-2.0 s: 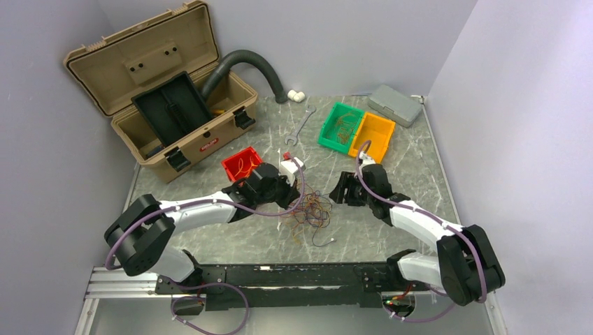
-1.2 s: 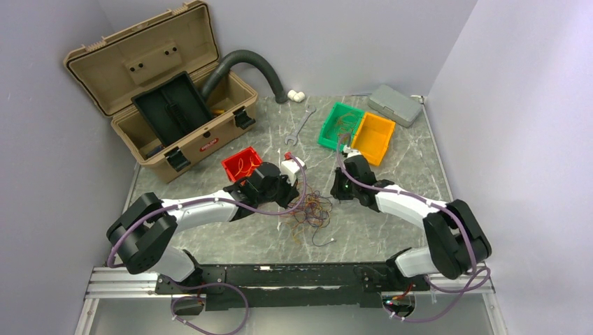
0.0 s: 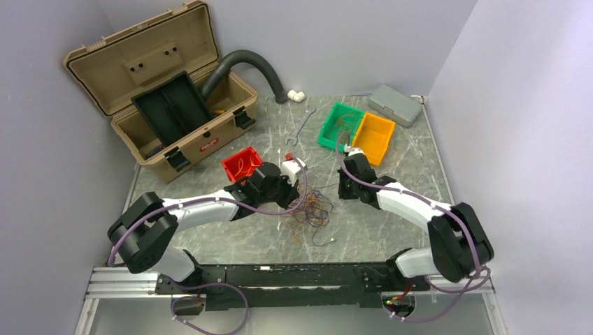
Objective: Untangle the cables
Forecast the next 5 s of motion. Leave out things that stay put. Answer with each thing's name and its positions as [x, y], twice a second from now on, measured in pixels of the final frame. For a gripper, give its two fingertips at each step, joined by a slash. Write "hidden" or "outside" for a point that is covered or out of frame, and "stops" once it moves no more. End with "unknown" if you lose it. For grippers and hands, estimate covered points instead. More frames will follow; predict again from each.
tangled cable bundle: [310, 211] [313, 204] [318, 199] [313, 201] [313, 201] [313, 201] [313, 201] [315, 198] [311, 195] [307, 196] [306, 197]
dark purple cable: [318, 209] [341, 178] [390, 165] [351, 184] [342, 198] [340, 201] [340, 199] [349, 196] [362, 190] [364, 189] [359, 192]
yellow cable: [305, 216] [308, 208] [315, 201] [309, 202] [309, 202] [309, 202] [309, 202] [310, 200] [306, 200] [302, 201] [300, 202]
robot's left gripper: [299, 195]/[299, 195] [298, 193]/[298, 193] [292, 189]/[292, 189] [286, 186]/[286, 186] [290, 188]/[290, 188] [290, 188]/[290, 188] [290, 187]/[290, 187] [289, 187]/[289, 187] [280, 181]/[280, 181] [273, 178]/[273, 178] [287, 186]/[287, 186]
robot's right gripper: [340, 192]/[340, 192] [405, 123]/[405, 123] [495, 117]/[496, 117] [430, 149]/[430, 149] [353, 179]/[376, 180] [319, 180]/[331, 174] [322, 182]/[323, 181] [352, 162]/[352, 162] [420, 167]/[420, 167] [428, 174]/[429, 176] [355, 159]/[375, 165]

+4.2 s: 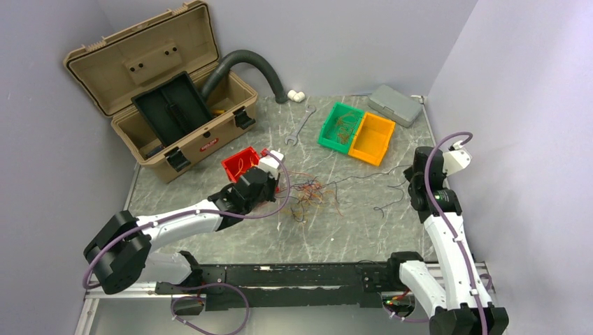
dark purple cable: [369, 186] [360, 192] [359, 192] [358, 192] [368, 188] [399, 196] [395, 190] [383, 129] [388, 112] [381, 131] [375, 136]
robot's left gripper: [277, 180]/[277, 180] [281, 182]/[281, 182] [288, 186]/[288, 186] [288, 184]/[288, 184] stops
robot's right gripper: [418, 169]/[418, 169] [392, 155]/[409, 168] [331, 172]/[344, 178] [311, 184]/[314, 186] [350, 162]/[350, 162] [410, 143]/[410, 143] [378, 144]/[378, 144] [402, 71]/[403, 71] [409, 52]/[409, 53] [396, 76]/[396, 76] [378, 111]/[378, 111]

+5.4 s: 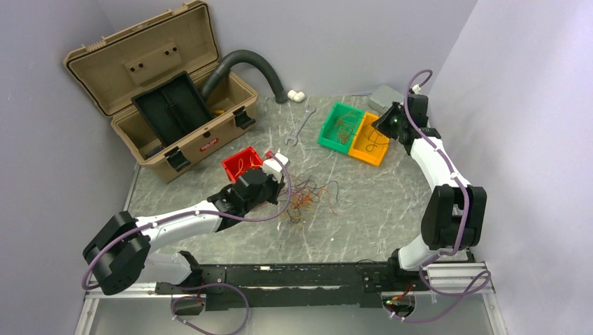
robot's right gripper: [373, 124]/[373, 125] [362, 121]/[362, 121] [352, 127]/[352, 127] [369, 136]/[369, 136] [367, 134]/[367, 134] [369, 121]/[380, 126] [341, 157]/[363, 161] [335, 169]/[356, 170] [332, 176]/[352, 176] [331, 173]/[348, 172] [319, 181]/[332, 179]

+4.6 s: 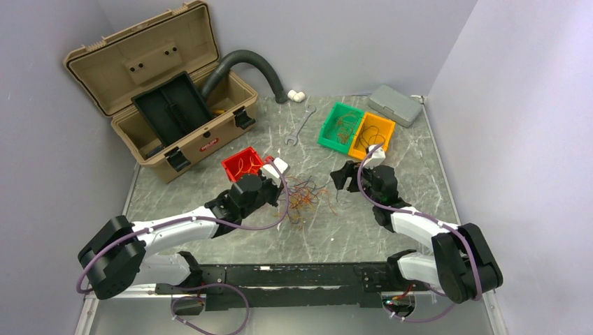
tangled cable bundle: [304, 197] [301, 198] [299, 198] [298, 197] [300, 197] [308, 193] [319, 190] [327, 190] [323, 193] [304, 200] [300, 198]
yellow cable: [299, 203] [298, 203] [296, 202] [296, 201] [296, 203] [302, 200] [310, 198] [319, 197] [306, 197] [267, 184] [277, 180]
red bin: [244, 165] [244, 165] [244, 165] [244, 165] [244, 165] [244, 165] [244, 165] [246, 167] [246, 168] [252, 179] [252, 178]
robot's left gripper: [286, 182]/[286, 182] [289, 185]/[289, 185] [285, 182]/[285, 182] [280, 180]/[280, 180] [289, 185]/[290, 186] [286, 181]/[302, 199] [303, 193]/[311, 209] [316, 209]/[318, 214] [296, 186]/[296, 186] [259, 150]/[259, 150] [290, 158]/[290, 158]
robot's right gripper: [331, 173]/[347, 172] [315, 181]/[329, 178] [306, 191]/[319, 183] [307, 198]/[316, 187] [297, 200]/[304, 191] [333, 171]/[333, 171] [347, 173]/[347, 173] [346, 173]/[346, 173] [380, 178]/[380, 178] [385, 177]/[392, 183] [312, 194]/[326, 183]

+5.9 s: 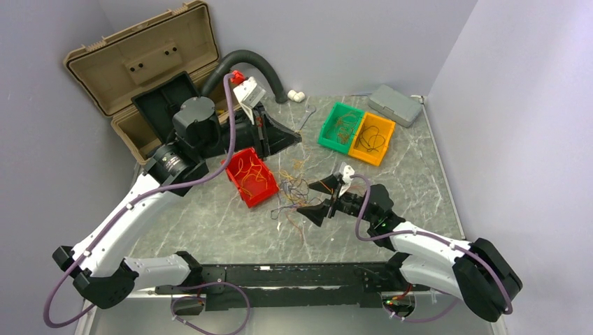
tangled cable bundle: [294, 195] [297, 199] [315, 206] [363, 211] stops
yellow cable: [294, 174] [295, 171] [294, 156] [251, 136] [251, 128] [244, 146] [246, 168] [247, 168] [245, 155] [243, 133] [246, 149]
robot's left gripper: [301, 137]/[301, 137] [303, 132]/[303, 132] [273, 109]/[273, 109] [220, 111]/[220, 111] [235, 116]/[235, 116] [240, 128]/[240, 128] [239, 154]/[239, 154] [241, 155]/[241, 155] [239, 126]/[239, 126] [233, 110]/[233, 110] [240, 127]/[240, 127]
robot's right gripper: [296, 209]/[307, 186] [282, 204]/[292, 181] [311, 183]/[311, 183] [384, 187]/[384, 187] [372, 185]/[372, 185] [361, 178]/[362, 178] [358, 178]/[358, 178] stops

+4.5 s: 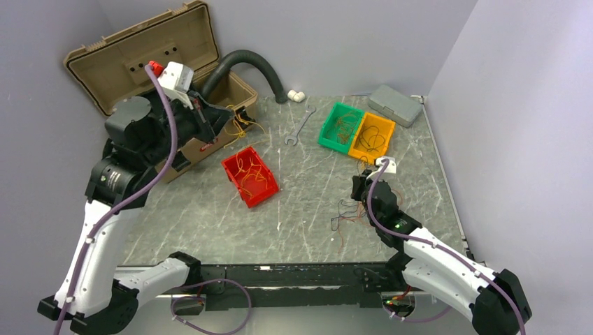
tangled cable bundle: [359, 209] [359, 209] [359, 209] [359, 209] [359, 209] [359, 209] [359, 209] [359, 209] [347, 208] [313, 214] [307, 213]
yellow cable: [243, 132] [246, 150] [247, 162] [245, 165] [246, 168] [248, 171] [249, 174] [250, 177] stops
robot's left gripper: [233, 110]/[233, 110] [240, 128]/[240, 128] [240, 137]/[240, 137] [230, 144]/[230, 144] [246, 145]/[246, 145] [255, 161]/[255, 161] [249, 161]/[249, 161] [252, 180]/[252, 180] [250, 173]/[265, 172] [251, 174]/[275, 179] [272, 180]/[293, 192]
robot's right gripper: [355, 176]/[355, 176] [354, 175]/[355, 175] [354, 177]/[355, 177] [354, 177]/[354, 177] [354, 177]/[354, 177] [354, 176]/[355, 176] [354, 176]/[354, 176] [354, 176]/[355, 176] [342, 179]/[342, 179] [289, 188]/[304, 177] [326, 189]/[351, 189]

